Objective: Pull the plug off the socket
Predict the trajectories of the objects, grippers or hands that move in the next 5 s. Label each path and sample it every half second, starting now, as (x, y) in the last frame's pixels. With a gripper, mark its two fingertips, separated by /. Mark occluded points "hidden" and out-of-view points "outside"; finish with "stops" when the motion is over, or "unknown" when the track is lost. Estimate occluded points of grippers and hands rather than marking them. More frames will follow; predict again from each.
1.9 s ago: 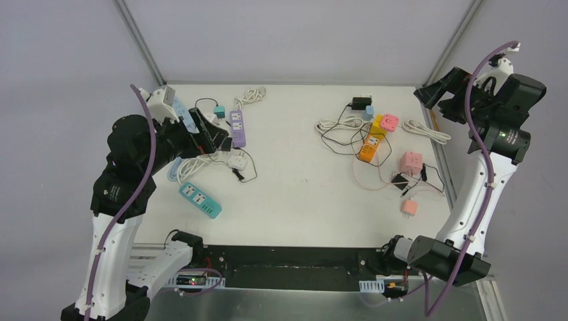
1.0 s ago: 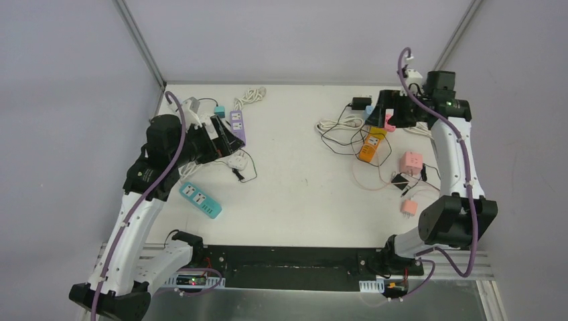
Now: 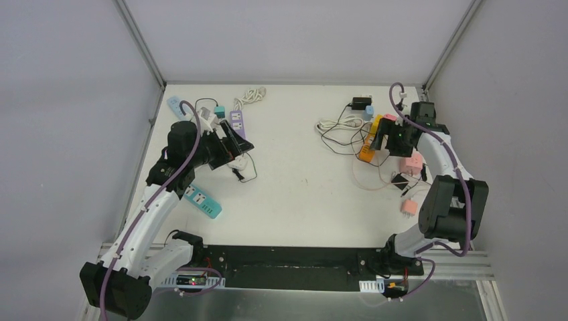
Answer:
orange power strip: (371, 145) (371, 145) (372, 145) (374, 146) (373, 149) (352, 161) (322, 187) (307, 196) (306, 199) stops
flat pink plug adapter: (389, 122) hidden hidden hidden (377, 123) (354, 132) (321, 157) (304, 169) (302, 172) stops
yellow cube adapter: (379, 127) hidden hidden hidden (372, 129) (347, 140) (316, 166) (301, 178) (298, 181) stops
thin black cable: (353, 140) (353, 140) (353, 140) (353, 139) (349, 139) (336, 139) (317, 145) (313, 150) stops
robot's left gripper: (234, 154)/(253, 145) (235, 156)/(253, 147) (234, 157)/(251, 148) (233, 158)/(250, 149) (234, 158)/(251, 149) (234, 159)/(251, 149) (235, 160)/(252, 150) (245, 172)/(262, 163) (272, 176)/(284, 171) (277, 181)/(284, 178) (288, 180)/(290, 179)
robot's right gripper: (370, 148)/(389, 153) (360, 144)/(379, 149) (360, 147)/(380, 150) (368, 149)/(377, 151) (369, 149)/(381, 151) (347, 163)/(359, 162) (321, 203)/(328, 195) (318, 212)/(326, 195) (333, 202)/(338, 188) stops

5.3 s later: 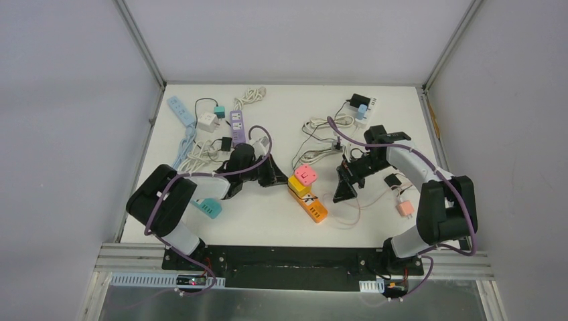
thin black cable: (315, 153) (316, 147) (320, 143) (323, 143) stops
robot's left gripper: (290, 179)/(291, 179) (289, 165)/(290, 165) (311, 138)/(311, 138) (317, 132)/(324, 131) (273, 118)/(291, 123) (245, 168)/(264, 174) (248, 172)/(266, 178) (261, 177)/(278, 187) (276, 181)/(292, 199) (291, 177)/(300, 189) (293, 177)/(303, 188)
robot's right gripper: (334, 200)/(338, 188) (334, 200)/(338, 188) (336, 195)/(341, 184) (344, 185)/(350, 175) (323, 174)/(329, 167) (305, 169)/(316, 171) (300, 171)/(308, 174) stops

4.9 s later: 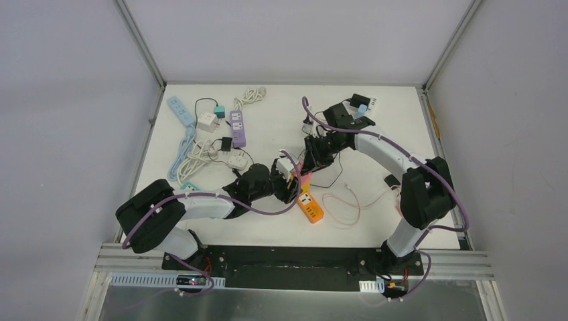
flat pink plug adapter: (303, 175) (303, 174) (304, 173) (306, 177) (307, 170) (315, 164) (349, 156) (391, 158) (398, 164) (392, 166) (391, 166)
robot's left gripper: (293, 177)/(302, 188) (295, 178)/(304, 190) (294, 176)/(303, 188) (297, 179)/(305, 191) (299, 180)/(308, 192) (301, 176)/(310, 188) (296, 177)/(310, 193) (290, 171)/(307, 188) (273, 169)/(294, 182) (272, 171)/(293, 181) (270, 174)/(292, 180)
robot's right gripper: (301, 174)/(304, 174) (305, 179)/(308, 179) (302, 171)/(305, 171) (303, 175)/(306, 174) (311, 181)/(313, 180) (302, 162)/(304, 161) (348, 155)/(350, 154) (392, 157)/(395, 157) (397, 164)/(405, 164) (392, 156)/(409, 155) (342, 174)/(349, 158)

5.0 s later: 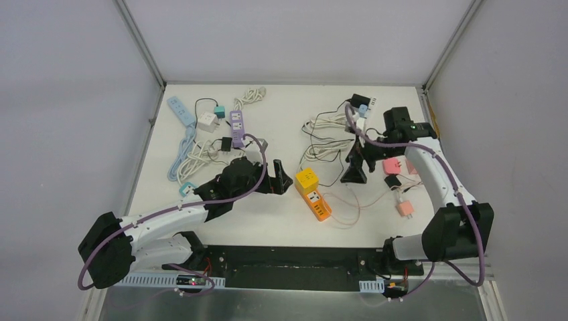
orange power strip: (314, 200) (314, 200) (314, 200) (314, 200) (306, 198) (300, 191) (298, 184) stops
yellow cube adapter: (306, 180) (306, 180) (306, 180) (306, 180) (304, 176) (305, 170) (307, 165) (307, 164) (306, 164) (305, 165) (304, 168)
robot's left gripper: (270, 174)/(292, 179) (266, 180)/(287, 181) (257, 185)/(277, 183) (255, 187)/(276, 184) (263, 192)/(280, 186) (274, 195)/(291, 189) (285, 192)/(298, 185) (300, 188)/(303, 185) stops
robot's right gripper: (341, 179)/(346, 161) (324, 191)/(311, 169) (313, 188)/(299, 166) (311, 190)/(301, 176) (305, 186)/(303, 172) (304, 175)/(307, 163) stops

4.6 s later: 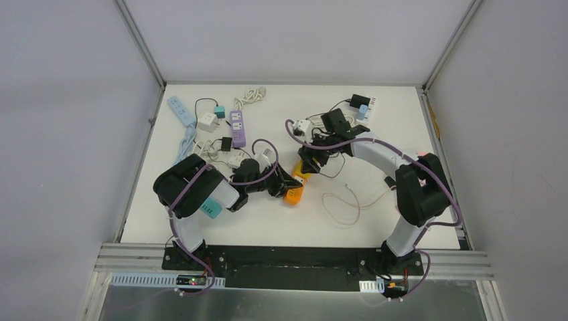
orange power strip: (297, 184) (297, 184) (298, 186) (297, 186) (296, 185) (293, 184) (290, 186) (287, 188) (284, 184) (279, 170) (261, 149)
yellow cube adapter: (304, 165) (304, 168) (305, 169) (310, 170) (331, 164) (384, 144) (393, 148) (404, 148) (413, 146) hidden hidden
robot's left gripper: (299, 187)/(302, 183) (299, 188)/(302, 184) (299, 188)/(303, 185) (299, 190)/(302, 186) (297, 189)/(301, 186) (294, 189)/(299, 186) (292, 190)/(297, 187) (289, 191)/(294, 189) (284, 190)/(290, 188) (281, 171)/(287, 171) (266, 157)/(273, 157)
robot's right gripper: (303, 171)/(308, 159) (302, 174)/(308, 161) (303, 176)/(308, 164) (310, 170)/(316, 161) (320, 166)/(326, 156) (378, 144)/(391, 141) (384, 148)/(400, 145) (391, 141)/(414, 138) (380, 133)/(400, 128) (352, 152)/(364, 147) (345, 150)/(354, 147)

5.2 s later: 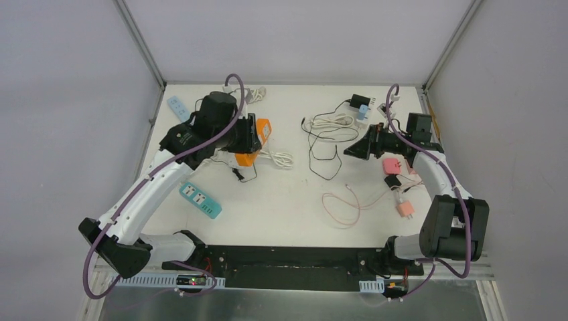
orange power strip: (253, 142) (232, 127) (220, 154) (221, 174) (222, 190) stops
robot's left gripper: (253, 143)/(261, 144) (231, 129)/(240, 129) (221, 156)/(229, 154) (218, 186)/(225, 183) (212, 187)/(226, 181) (205, 162)/(222, 155) (204, 148)/(226, 139) (222, 133)/(240, 124) (235, 115)/(249, 104) (244, 124)/(259, 114) (243, 127)/(260, 117)
robot's right gripper: (344, 151)/(353, 147) (344, 153)/(352, 149) (343, 154)/(352, 150) (344, 155)/(352, 150) (344, 156)/(352, 151) (348, 157)/(358, 151) (369, 136)/(385, 128) (380, 109)/(398, 105) (358, 110)/(379, 110) (358, 107)/(373, 109) (360, 106)/(372, 108)

